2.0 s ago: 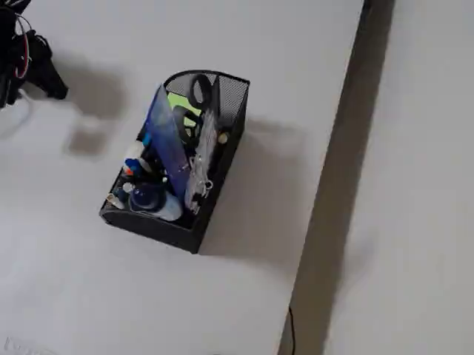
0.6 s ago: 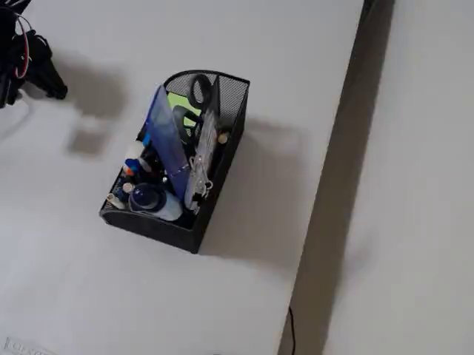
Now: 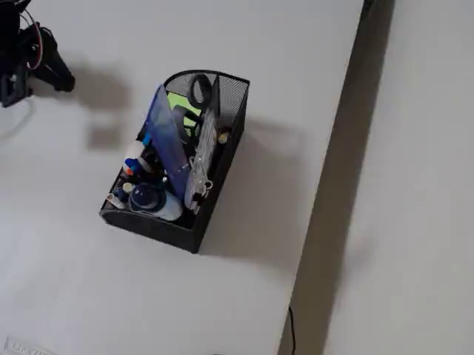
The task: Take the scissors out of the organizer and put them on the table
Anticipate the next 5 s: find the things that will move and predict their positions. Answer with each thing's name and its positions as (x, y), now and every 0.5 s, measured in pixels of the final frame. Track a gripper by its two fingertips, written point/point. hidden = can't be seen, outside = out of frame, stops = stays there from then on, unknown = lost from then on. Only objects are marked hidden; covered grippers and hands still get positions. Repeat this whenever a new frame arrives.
black-handled scissors: (197, 120) (197, 120) (197, 120) (201, 120) (170, 89) (131, 50) (91, 11) (63, 30) (67, 66) (79, 103) (91, 139)
black robot gripper: (70, 91)/(74, 83) (88, 78)/(100, 54) (156, 108)/(178, 90) (188, 117)/(203, 107) outside outside outside (20, 24)/(26, 14) (33, 73)/(39, 64) (49, 134)/(55, 126) (64, 195)/(72, 189)

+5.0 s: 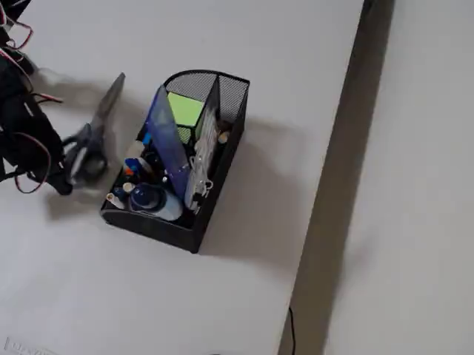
black robot gripper: (64, 195)/(72, 189) (64, 166)/(71, 161) (63, 138)/(71, 133) (53, 61)/(58, 55) (58, 71)/(63, 64) (65, 98)/(71, 92) (67, 101)/(72, 94) stops

